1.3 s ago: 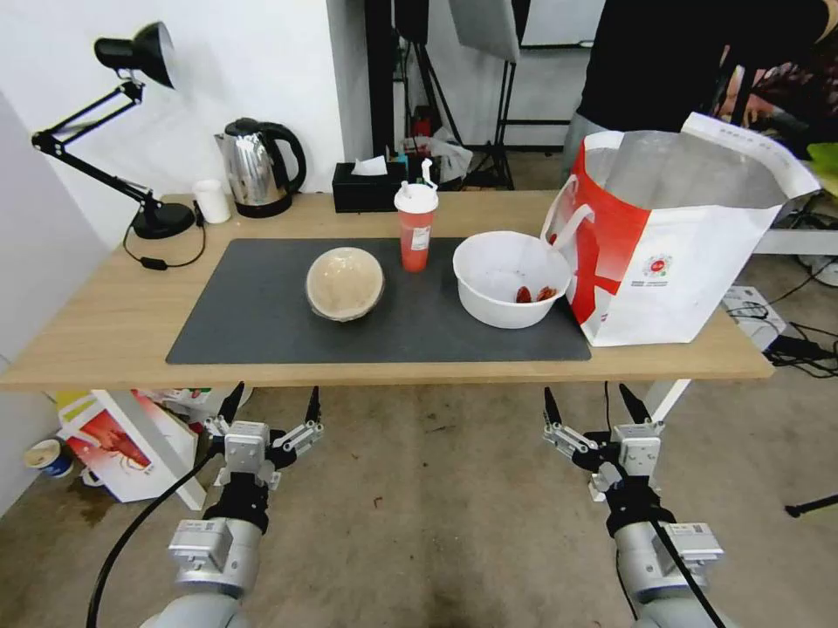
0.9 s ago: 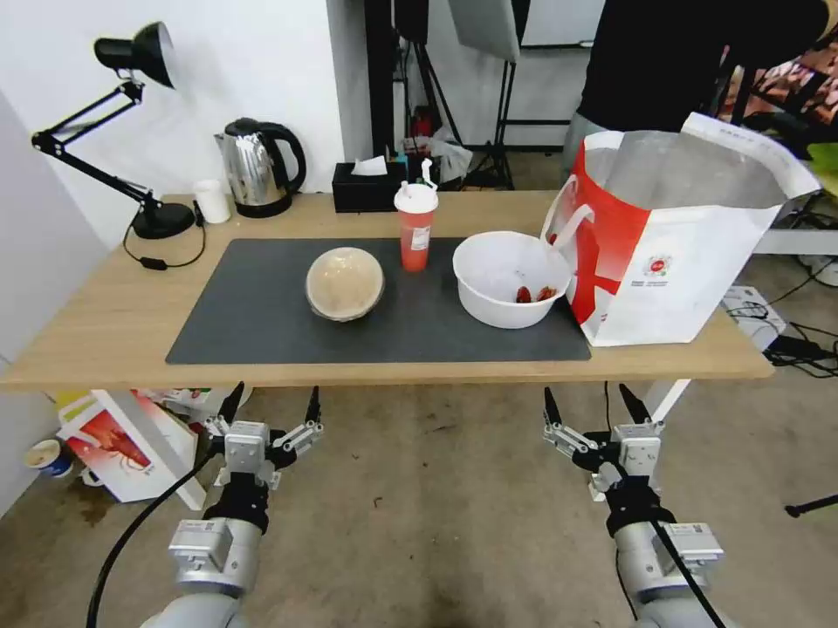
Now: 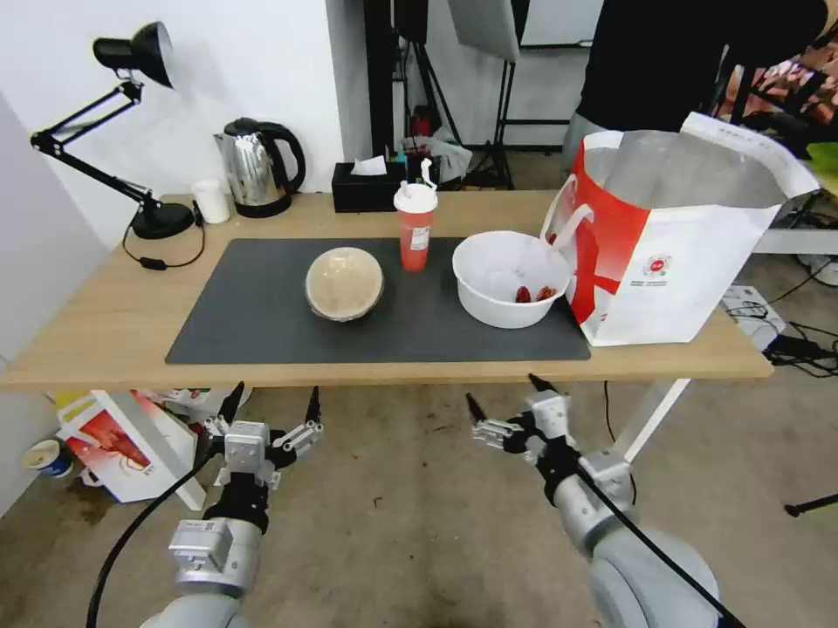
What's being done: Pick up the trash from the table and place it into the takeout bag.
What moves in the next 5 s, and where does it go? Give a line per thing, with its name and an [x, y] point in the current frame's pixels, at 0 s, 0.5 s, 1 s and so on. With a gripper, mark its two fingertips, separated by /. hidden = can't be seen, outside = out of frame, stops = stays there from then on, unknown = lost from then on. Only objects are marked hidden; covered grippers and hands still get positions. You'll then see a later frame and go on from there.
robot's right gripper: [530, 376]/[470, 394] [501, 387]/[446, 413] [507, 385]/[451, 411] [512, 379]/[453, 409] [526, 364]/[464, 391] [565, 321]/[499, 341] [552, 230]/[491, 259] [513, 205]/[472, 257] [524, 204]/[509, 264] [530, 236]/[532, 297] [530, 250]/[536, 311]

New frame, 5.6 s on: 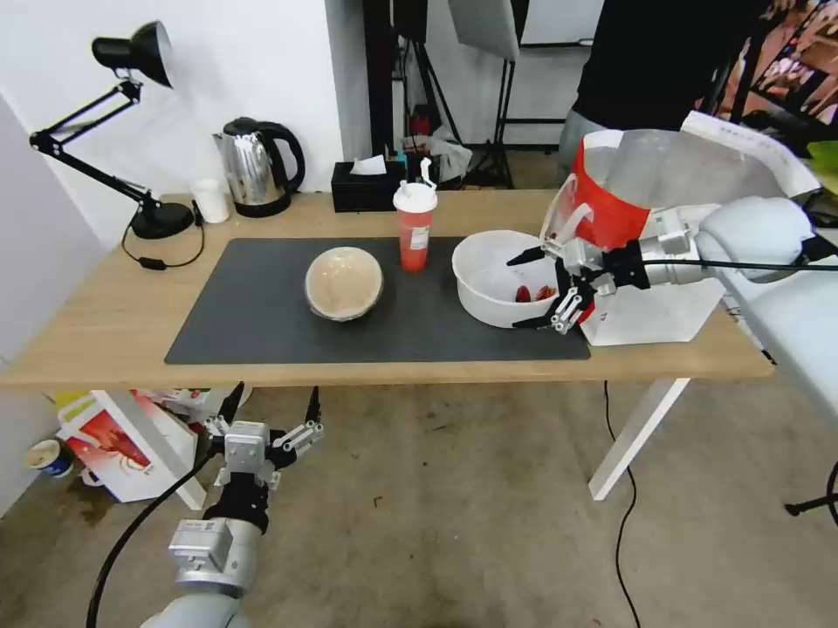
robot's right gripper: [508, 266]/[513, 324] [502, 276]/[505, 332] [522, 267]/[527, 317] [523, 263]/[529, 311] [515, 271]/[524, 319] [514, 271]/[528, 317] [516, 280]/[534, 327] [510, 291]/[529, 336] [502, 293]/[521, 338] [498, 299]/[514, 334] [502, 307]/[507, 319]

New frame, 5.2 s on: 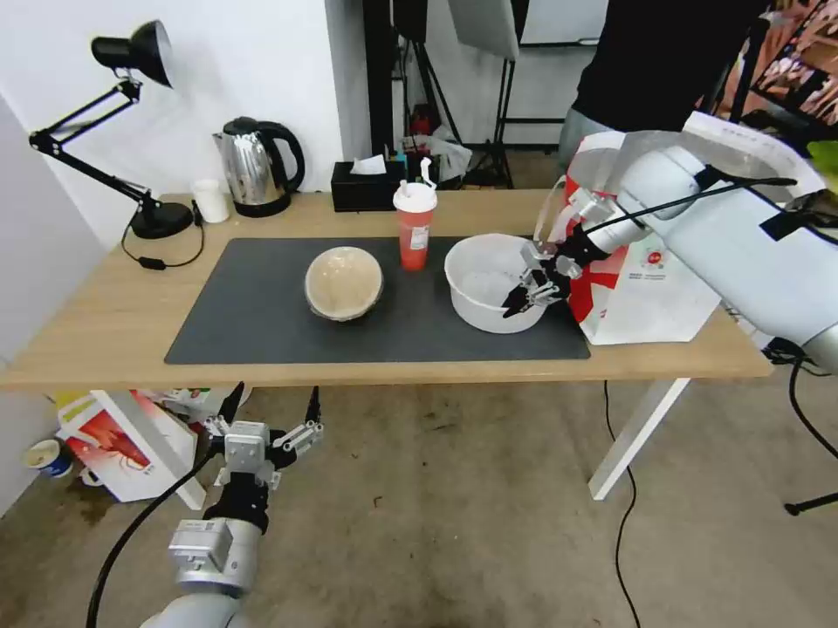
white plastic food bowl: [501, 283] [494, 283] [486, 284] [487, 268] [486, 251] [484, 228] [487, 193] [496, 149] [515, 114] [519, 91] [499, 61]
robot's right gripper: [503, 311]/[505, 313] [505, 314]/[505, 314] [507, 310]/[507, 310] [507, 277]/[507, 277] [505, 247]/[505, 248] [506, 229]/[506, 229] [509, 197]/[509, 197] [514, 142]/[514, 142] [542, 115]/[542, 116] [545, 72]/[545, 73] [524, 54]/[524, 54]

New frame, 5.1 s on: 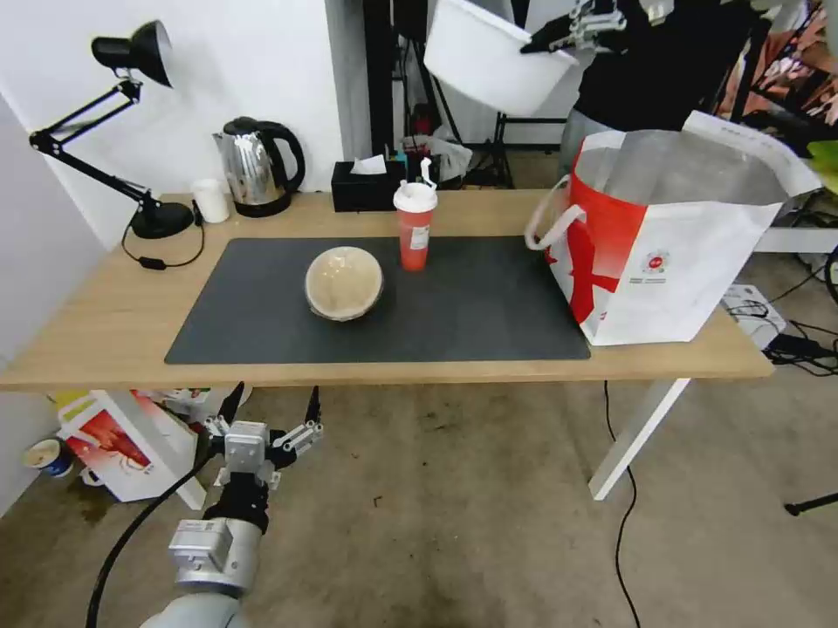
white plastic food bowl: [495, 55] [516, 65] [537, 76] [557, 91] [577, 105] [597, 119] [616, 132] [635, 145] [635, 166] [631, 188] hidden
robot's right gripper: [525, 45]/[525, 46] [534, 35]/[534, 35] [562, 73]/[562, 73] [580, 101]/[580, 101] [604, 110]/[604, 110] [634, 118]/[634, 119] [657, 125]/[657, 125] [670, 146]/[670, 146] [670, 164]/[670, 164] [674, 160]/[673, 170] [679, 135]/[671, 175]

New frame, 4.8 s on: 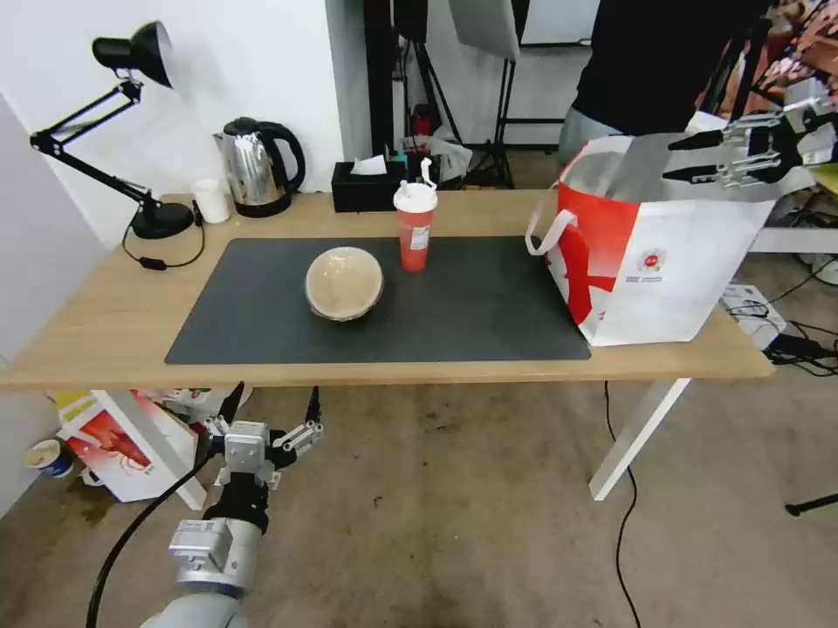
robot's right gripper: [673, 146]/[668, 175] [685, 113]/[673, 167] [671, 123]/[660, 176] [608, 89]/[580, 133] [590, 37]/[554, 58] [570, 75]/[512, 62] [610, 115]/[531, 120] [566, 176]/[481, 217] [565, 251]/[480, 291] [610, 303]/[517, 320] [620, 337]/[529, 341]

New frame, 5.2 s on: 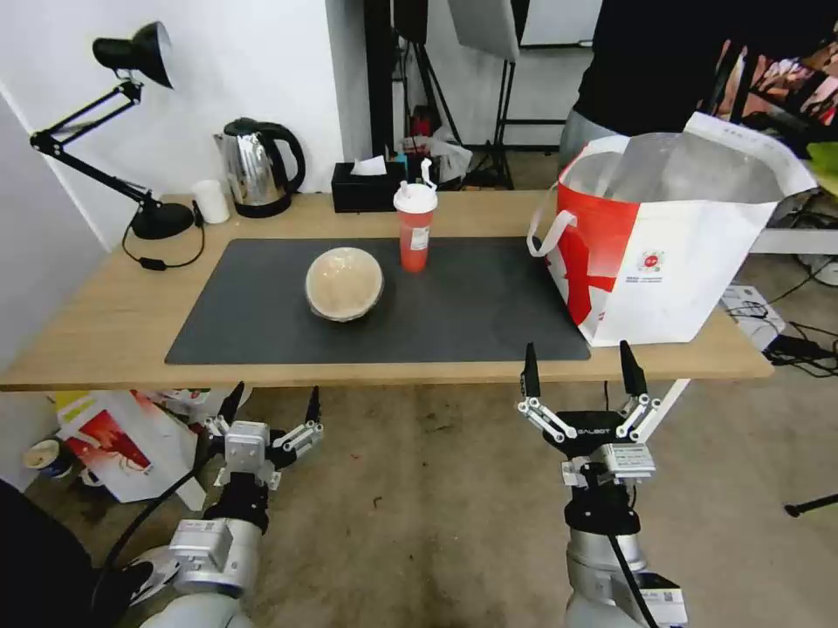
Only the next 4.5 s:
robot's right gripper: [620, 342]/[531, 344] [612, 369]/[526, 368] [597, 393]/[516, 393] [588, 401]/[509, 402] [590, 400]/[512, 401] [591, 398]/[513, 399] [643, 321]/[551, 320] [549, 235]/[481, 253] [458, 199]/[404, 217] [451, 197]/[396, 220]

